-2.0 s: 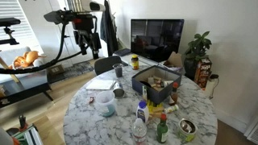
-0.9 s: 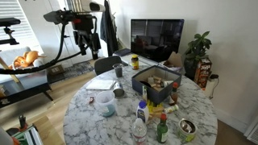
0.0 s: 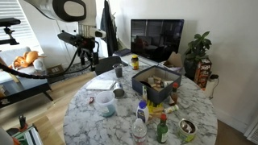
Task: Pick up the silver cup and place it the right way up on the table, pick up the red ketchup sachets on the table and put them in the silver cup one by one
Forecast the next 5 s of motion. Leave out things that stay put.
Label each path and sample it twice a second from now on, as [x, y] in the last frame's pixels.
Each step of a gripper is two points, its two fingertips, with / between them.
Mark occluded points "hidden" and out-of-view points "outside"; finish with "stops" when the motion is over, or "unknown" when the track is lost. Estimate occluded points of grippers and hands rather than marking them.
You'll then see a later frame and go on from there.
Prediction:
gripper: [93, 71]/[84, 66] [94, 71]/[84, 66] [105, 79]/[97, 74] [112, 83]/[104, 78] [113, 84]/[106, 78] [115, 88]/[109, 81] [116, 91]/[112, 83] [117, 91]/[114, 83] [120, 92]/[118, 85] [120, 87]/[119, 84] [116, 84]/[116, 84]

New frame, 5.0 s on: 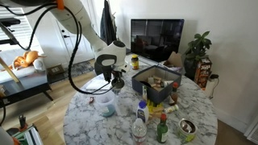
gripper: [116, 84]/[116, 84] [116, 85]/[116, 85] [113, 86]/[113, 86] [114, 88]/[114, 87] [115, 82]/[112, 79] [104, 79]/[96, 76] [100, 80]/[91, 78] [93, 91]/[81, 90] [94, 98]/[82, 97] [93, 99]/[86, 99] [97, 99]/[86, 99]

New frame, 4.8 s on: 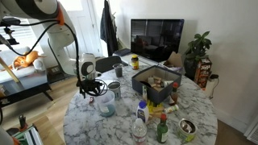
red ketchup sachet: [92, 100] [92, 100] [93, 96] [96, 90] [105, 81] [110, 81] [113, 81] hidden hidden hidden hidden
gripper: [96, 98]/[86, 98] [95, 100]/[89, 100] [93, 99]/[93, 99] [96, 90]/[95, 90] [107, 81]/[107, 81] [112, 81]/[111, 81] [114, 80]/[110, 79] [113, 81]/[104, 79] [99, 89]/[89, 87] [101, 95]/[91, 94] [104, 101]/[96, 99]

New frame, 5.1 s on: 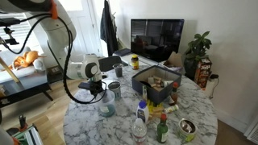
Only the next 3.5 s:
red ketchup sachet: [103, 99] [103, 99] [103, 99] [103, 95] [100, 83] [106, 78] hidden hidden
gripper: [104, 101]/[97, 99] [104, 101]/[100, 101] [104, 100]/[103, 100] [102, 96]/[102, 96] [97, 84]/[97, 84] [104, 78]/[104, 78] [110, 77]/[108, 77] [110, 77]/[104, 75]

